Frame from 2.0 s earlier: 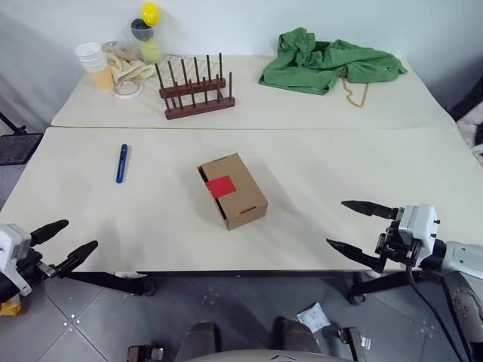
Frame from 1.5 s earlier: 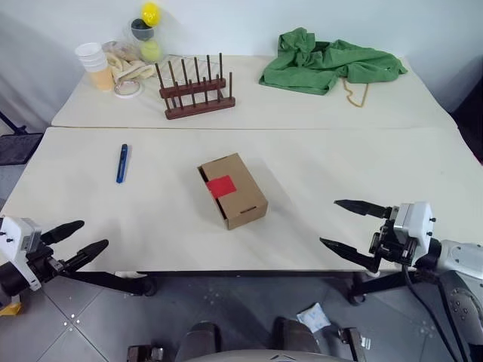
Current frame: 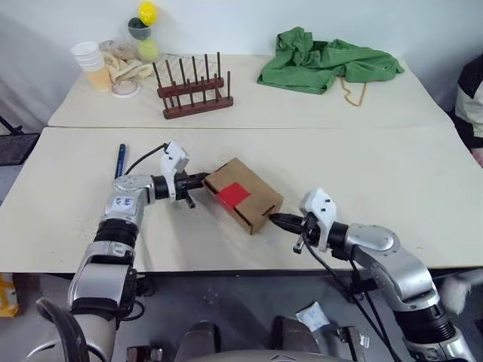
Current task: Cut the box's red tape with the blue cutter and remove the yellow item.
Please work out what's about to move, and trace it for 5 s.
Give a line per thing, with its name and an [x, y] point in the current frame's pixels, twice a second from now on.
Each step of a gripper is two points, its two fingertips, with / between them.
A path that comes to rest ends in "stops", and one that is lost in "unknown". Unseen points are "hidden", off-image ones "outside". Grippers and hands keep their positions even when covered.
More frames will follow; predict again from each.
cardboard box with red tape: [243, 195] [252, 196] [261, 197] [281, 201] [288, 200] [285, 200] [290, 201] stops
blue cutter: [120, 164] [122, 163] [124, 162] [129, 160] [122, 163] hidden [125, 162] [127, 161] [125, 161] [125, 162] [130, 166]
left gripper: [211, 175]/[211, 178] [220, 177]/[220, 179] [229, 178]/[229, 181] [247, 207]/[247, 210] [269, 212]/[269, 215] [184, 164]/[192, 179] [0, 234]/[35, 233] [52, 191]/[90, 191] [110, 170]/[137, 173] [115, 173]/[134, 175] [126, 175]/[130, 177]
right gripper: [269, 219]/[269, 216] [277, 223]/[278, 220] [286, 228]/[286, 225] [304, 201]/[305, 198] [303, 183]/[303, 179] [343, 176]/[351, 162] [332, 201]/[351, 165] [329, 217]/[339, 174] [325, 215]/[334, 171] [324, 211]/[336, 168] [329, 211]/[343, 168]

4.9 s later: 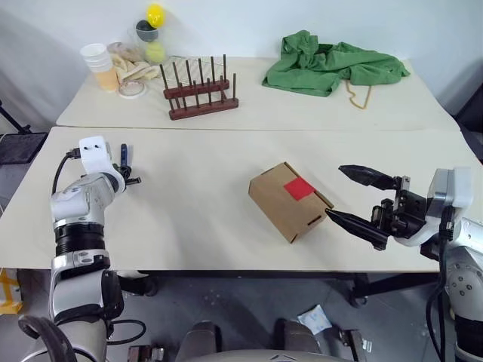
blue cutter: [123, 163] [157, 177] [205, 209] [254, 241] [265, 249] [266, 250] [266, 252] [273, 247] [290, 246] stops
left gripper: [121, 173]/[125, 173] [147, 185]/[149, 189] [195, 211]/[195, 216] [242, 238]/[241, 243] [253, 244]/[251, 250] [253, 246]/[252, 252] [254, 247]/[252, 253] [260, 244]/[258, 250] [278, 241]/[276, 247] stops
right gripper: [325, 210]/[339, 167] [346, 215]/[358, 172] [321, 232]/[328, 208] [296, 250]/[298, 243] [282, 253]/[283, 250] [270, 252]/[270, 248] [290, 257]/[294, 248] [318, 265]/[329, 250] [286, 246]/[284, 239] [283, 247]/[283, 243] [291, 249]/[291, 245]

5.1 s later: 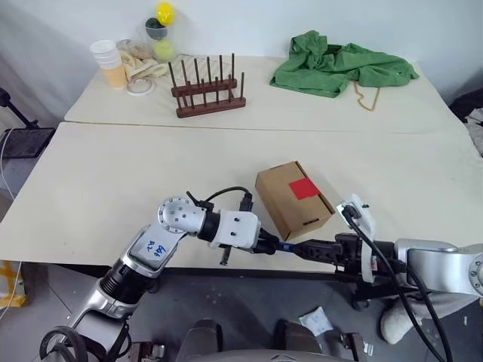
blue cutter: [292, 248] [292, 248] [291, 251] [353, 271] [365, 162] [339, 161] [323, 168] [323, 167] [325, 171] [322, 173] [321, 167]
left gripper: [280, 242]/[278, 248] [280, 243]/[278, 249] [262, 226]/[256, 254] [226, 199]/[224, 206] [289, 172]/[288, 176] [289, 179]/[288, 183] [287, 181]/[286, 184] stops
right gripper: [292, 250]/[292, 246] [288, 250]/[288, 246] [305, 255]/[306, 250] [380, 278]/[382, 272] [385, 169]/[387, 164] [351, 166]/[353, 162] [331, 173]/[333, 169] [332, 172]/[333, 167] [332, 175]/[334, 171] [331, 177]/[332, 173] [328, 173]/[330, 168]

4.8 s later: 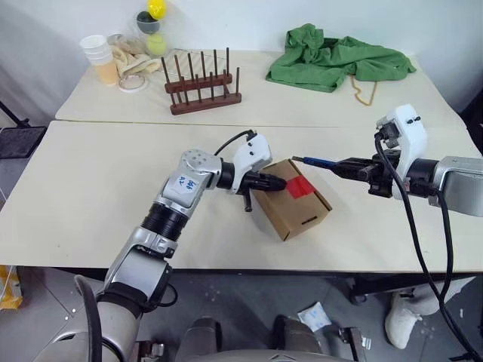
blue cutter: [322, 164] [318, 172] [322, 176] [329, 182] [330, 187] [333, 189] [337, 194] [350, 202] [378, 195] [403, 179] [389, 197]
left gripper: [287, 183]/[286, 186] [286, 183]/[285, 186] [286, 183]/[285, 186] [287, 183]/[286, 187] [288, 184]/[287, 188] [289, 184]/[288, 188] [290, 185]/[290, 189] [291, 186]/[291, 189] [289, 184]/[288, 188] [286, 174]/[285, 178] [230, 189]/[229, 192]
right gripper: [331, 169]/[332, 164] [325, 179]/[327, 174] [331, 185]/[333, 180] [338, 190]/[340, 186] [339, 198]/[341, 195] [340, 204]/[343, 201] [345, 208]/[347, 204] [359, 214]/[362, 210] [386, 209]/[388, 206] [405, 196]/[409, 193] [401, 199]/[416, 189]

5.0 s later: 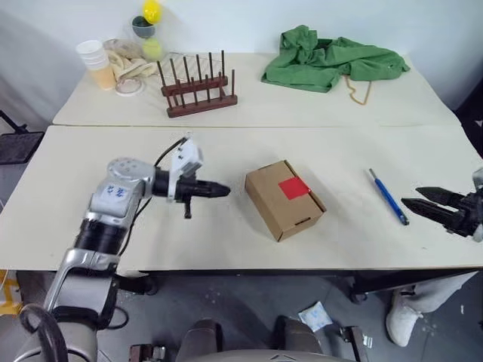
cardboard box with red tape: [285, 200] [285, 200] [275, 206] [274, 210] [277, 210] [277, 210] [278, 210] [280, 210] stops
left gripper: [230, 189]/[229, 192] [248, 203]/[248, 207] [249, 206]/[248, 210] [242, 209]/[242, 213] [257, 195]/[256, 199] [270, 189]/[269, 193] [271, 196]/[270, 200] [271, 200]/[270, 204] stops
right gripper: [401, 199]/[416, 189] [330, 204]/[333, 199] [303, 213]/[304, 210] [304, 213]/[304, 210] [312, 203]/[321, 195] [310, 201]/[326, 190] [303, 204]/[320, 194] [299, 210]/[317, 198] [301, 216]/[314, 201] [302, 214]/[310, 204] [303, 212]/[306, 208]

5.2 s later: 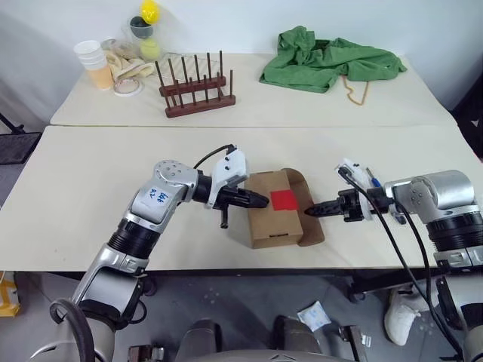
cardboard box with red tape: [284, 209] [293, 207] [302, 205] [322, 194] [332, 193] [342, 192] [340, 190] [339, 194] [337, 196] [337, 198] [324, 209]
yellow toy: hidden hidden hidden hidden hidden hidden hidden hidden hidden [305, 208] [297, 223]
left gripper: [269, 200]/[267, 204] [275, 199]/[274, 203] [281, 199]/[280, 202] [292, 198]/[291, 201] [294, 198]/[293, 201] [297, 198]/[296, 201] [338, 182]/[337, 186] [340, 207]/[338, 211] [320, 209]/[319, 213] [299, 210]/[298, 213] [271, 220]/[270, 224]
right gripper: [304, 212]/[306, 210] [313, 210]/[315, 207] [321, 207]/[323, 204] [339, 195]/[341, 192] [353, 187]/[355, 184] [367, 179]/[369, 177] [365, 177]/[367, 175] [361, 181]/[364, 178] [368, 188]/[370, 185] [376, 196]/[378, 193] [358, 204]/[360, 201]

